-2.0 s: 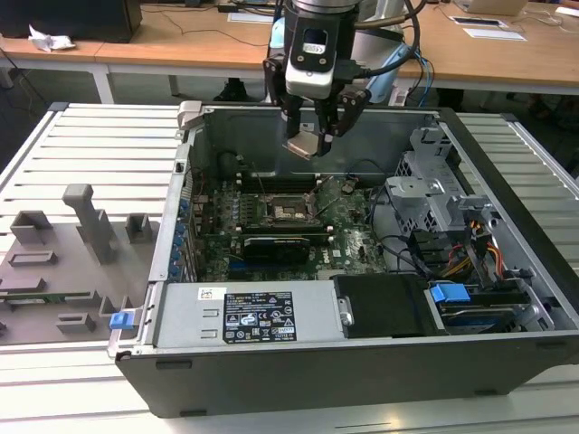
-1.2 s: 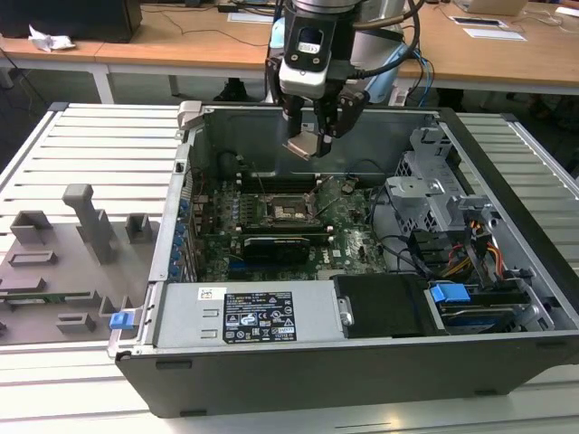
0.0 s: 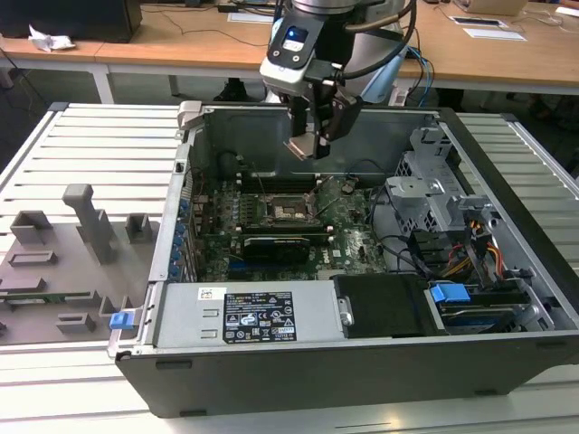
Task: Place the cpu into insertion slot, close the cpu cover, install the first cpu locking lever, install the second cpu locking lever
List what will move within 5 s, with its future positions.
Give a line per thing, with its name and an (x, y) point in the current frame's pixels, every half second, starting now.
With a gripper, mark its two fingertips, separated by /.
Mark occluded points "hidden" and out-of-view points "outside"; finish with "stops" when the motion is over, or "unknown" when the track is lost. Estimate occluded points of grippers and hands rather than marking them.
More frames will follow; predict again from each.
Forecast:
silver CPU chip: (303, 146) (303, 146) (304, 146) (304, 146) (303, 149) (301, 157) (299, 165) (296, 172) (295, 179) (294, 183) (293, 188)
gripper: (319, 158)/(300, 141) (318, 159)/(301, 141) (317, 159)/(302, 141) (316, 160)/(304, 141) (316, 163)/(305, 144) (313, 169)/(305, 150) (307, 176)/(301, 156) (303, 186)/(299, 167) (302, 193)/(297, 173) (301, 196)/(297, 177) (300, 200)/(296, 181)

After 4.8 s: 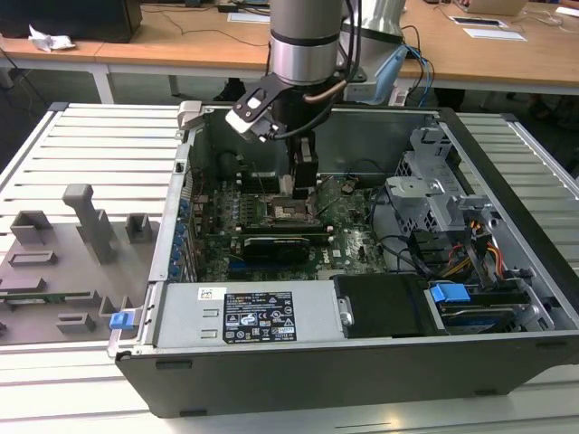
silver CPU chip: (293, 185) (293, 192) (292, 197) (291, 201) (290, 205) stops
gripper: (300, 199)/(296, 179) (299, 202)/(296, 183) (298, 213)/(294, 194) (297, 216)/(294, 197) (294, 217)/(291, 198) (293, 218)/(290, 200) stops

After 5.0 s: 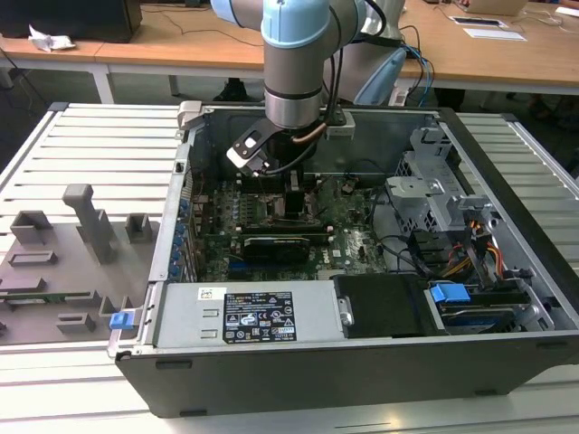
gripper: (292, 221)/(289, 200) (292, 221)/(289, 201) (292, 221)/(289, 200) (292, 216)/(290, 197) (291, 208)/(291, 204) (292, 203)/(291, 203) (292, 201)/(292, 201) (292, 199)/(292, 198) (293, 189)/(293, 189) (294, 188)/(294, 188) (302, 188)/(302, 188)

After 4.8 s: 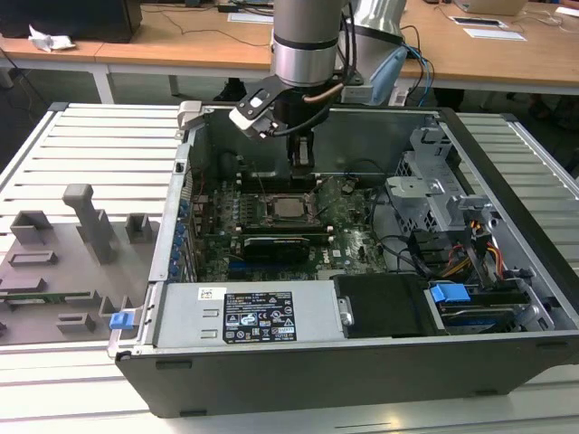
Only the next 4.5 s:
gripper: (299, 188)/(299, 188) (310, 188)/(309, 188) (316, 186)/(316, 186) (327, 186)/(327, 186) (332, 186)/(332, 185) (335, 185)/(335, 185) (339, 184)/(339, 184) (342, 183)/(342, 183) (347, 184)/(347, 184) (346, 187)/(346, 187)

